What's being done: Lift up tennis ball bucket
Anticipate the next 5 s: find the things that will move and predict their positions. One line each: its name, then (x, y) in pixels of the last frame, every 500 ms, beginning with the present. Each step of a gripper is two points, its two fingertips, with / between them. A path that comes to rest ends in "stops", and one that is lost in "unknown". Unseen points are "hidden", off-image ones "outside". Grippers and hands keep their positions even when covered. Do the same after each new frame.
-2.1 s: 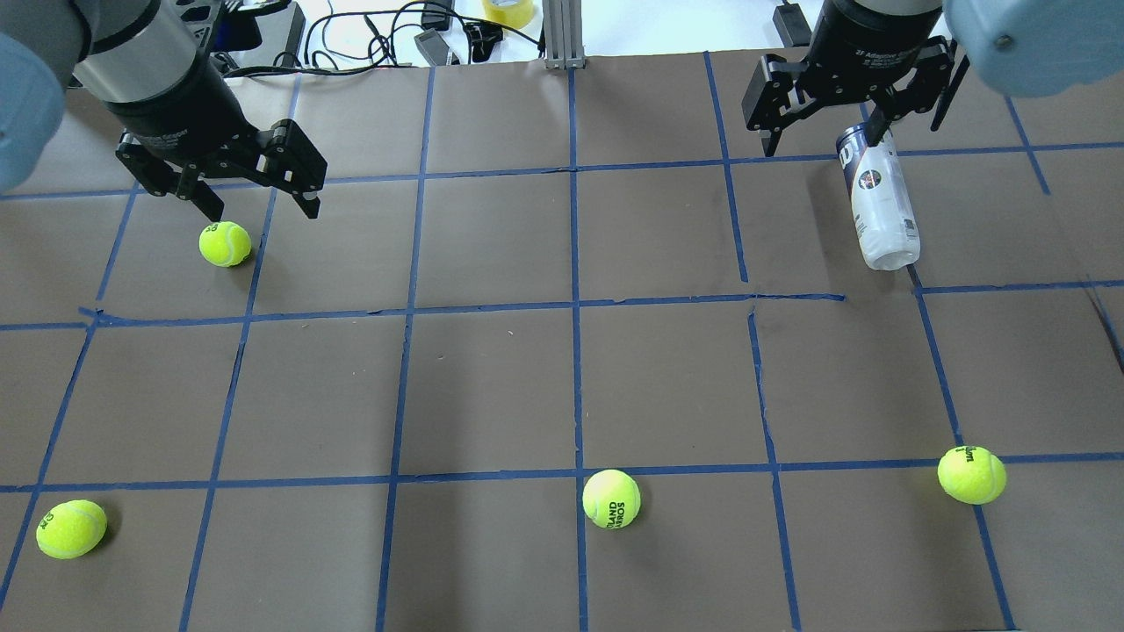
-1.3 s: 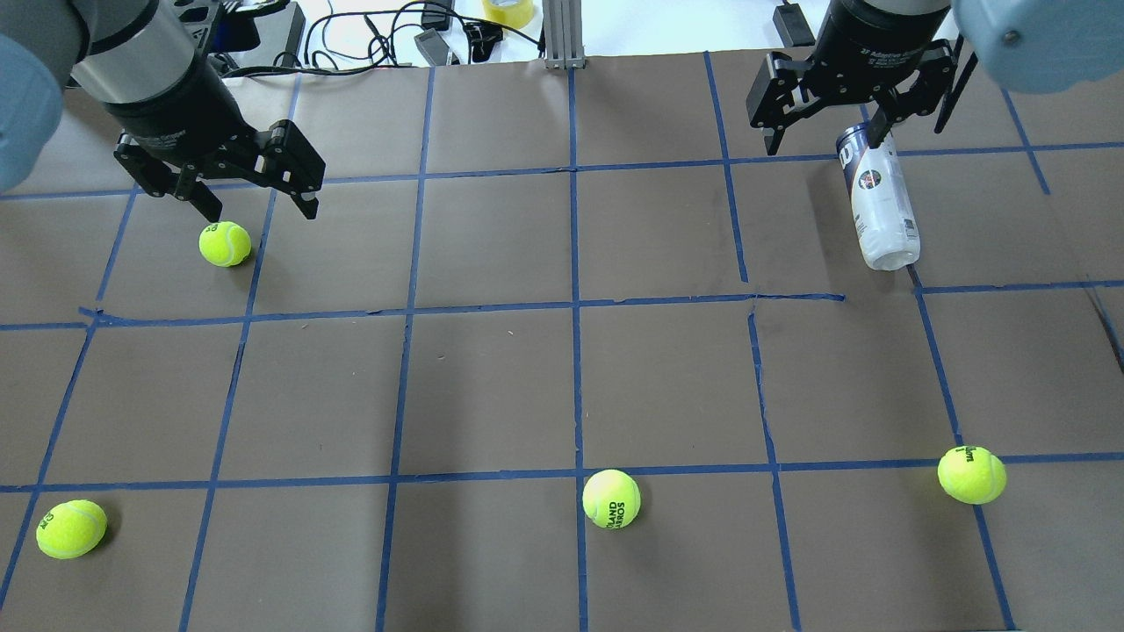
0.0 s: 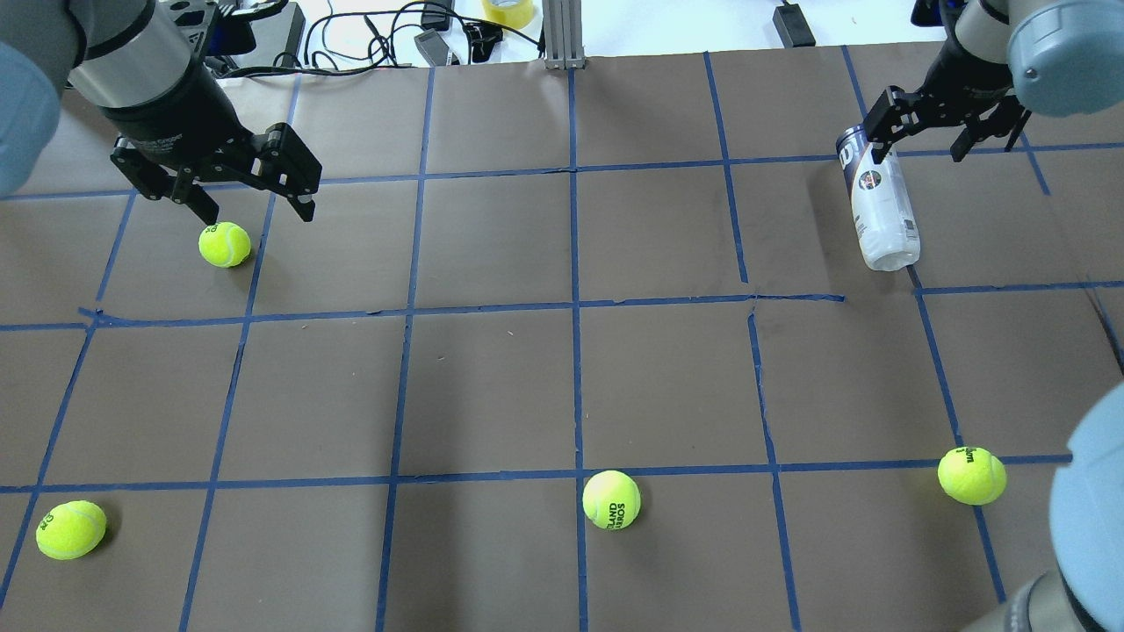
white and blue tennis ball can: (878, 197) (878, 197) (878, 197) (881, 197) (878, 196) (828, 189) (779, 182) (703, 198) (609, 228) (523, 260) (501, 293)
robot's left gripper: (221, 217)/(309, 214) (220, 218)/(308, 214) (219, 216)/(307, 213) (219, 215)/(307, 212) (214, 212)/(302, 209) (213, 211)/(302, 208) (211, 211)/(299, 207) (166, 202)/(255, 195) (113, 203)/(198, 188) stops
robot's right gripper: (873, 162)/(941, 159) (853, 178)/(915, 174) (845, 196)/(902, 189) (848, 204)/(903, 195) (853, 204)/(898, 197) (840, 190)/(884, 182) (740, 192)/(782, 174) (646, 224)/(676, 190) (578, 245)/(588, 198) (524, 294)/(523, 247) (506, 324)/(499, 277)

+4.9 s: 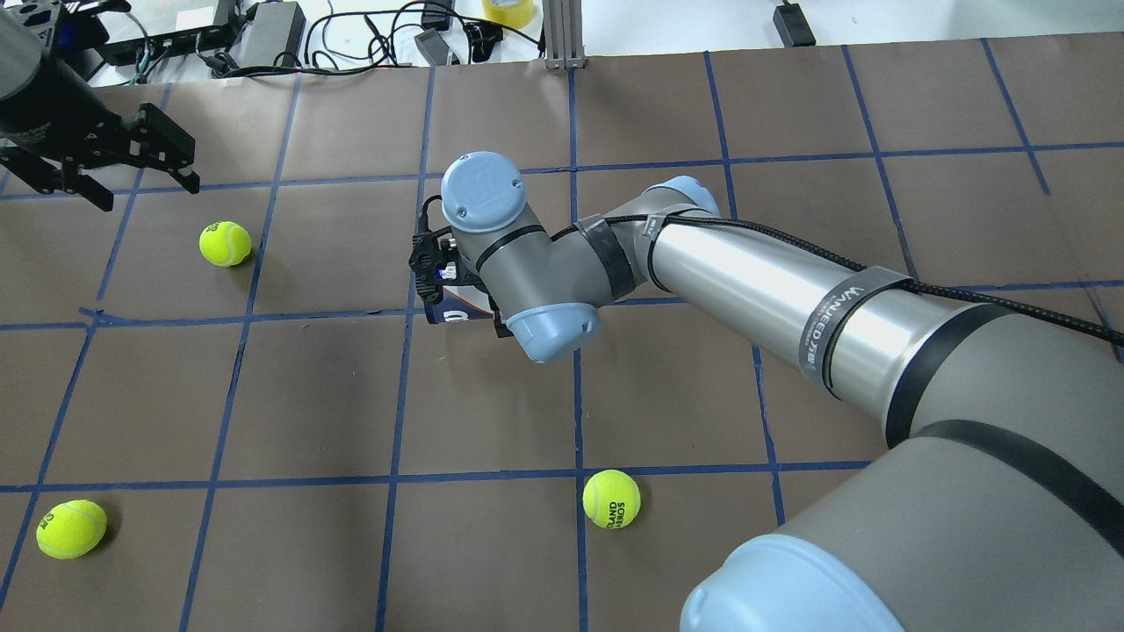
robot's left gripper: (113, 203)/(193, 187) (117, 208)/(197, 191) (121, 209)/(200, 192) (151, 210)/(225, 189) (237, 235)/(296, 207) (314, 262)/(359, 227) (364, 291)/(399, 257) (398, 309)/(425, 274) (413, 315)/(438, 282) (432, 316)/(456, 285) (446, 304)/(455, 292)
robot's right gripper: (507, 320)/(502, 273) (506, 333)/(499, 282) (506, 321)/(503, 262) (543, 262)/(558, 198) (638, 212)/(677, 157) (738, 176)/(802, 137) (802, 164)/(877, 137) (812, 153)/(897, 142) (817, 172)/(913, 169) (784, 187)/(883, 182) (779, 192)/(878, 187)

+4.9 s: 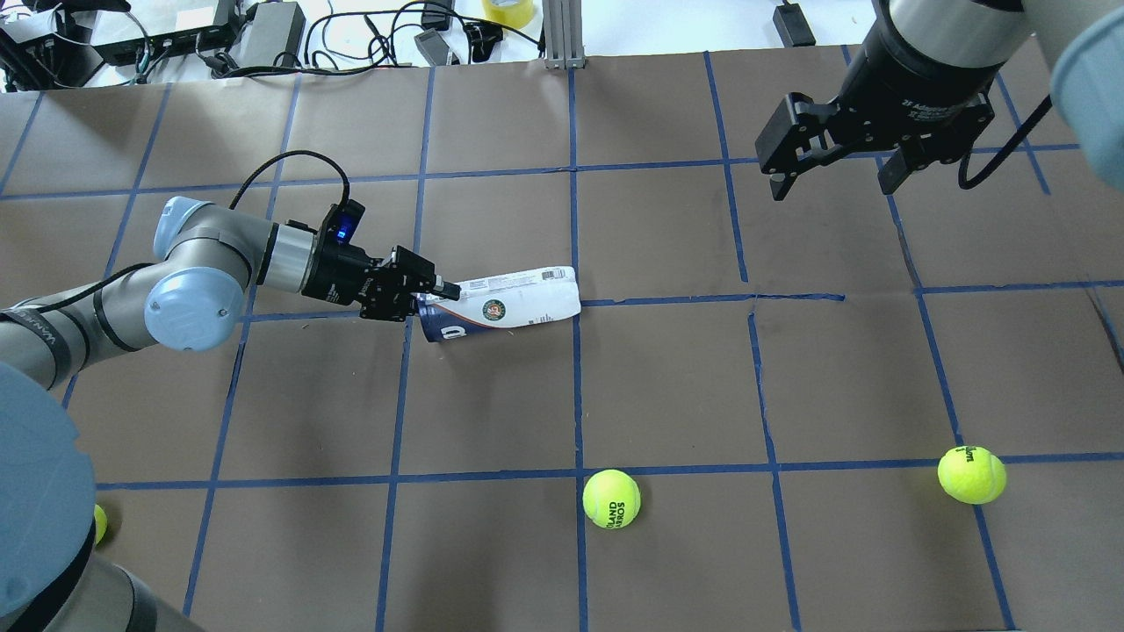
white and blue tennis ball can: (499, 304) (480, 243) (461, 185) (446, 172) stops
robot's left gripper: (442, 311)/(458, 292) (442, 254)/(444, 252) (436, 150)/(436, 150) (430, 124)/(430, 124) (460, 143)/(460, 143) (469, 162)/(473, 162) (435, 144)/(501, 145) (401, 107)/(478, 108) (291, 98)/(374, 97) (251, 165)/(336, 162) (247, 205)/(334, 204)

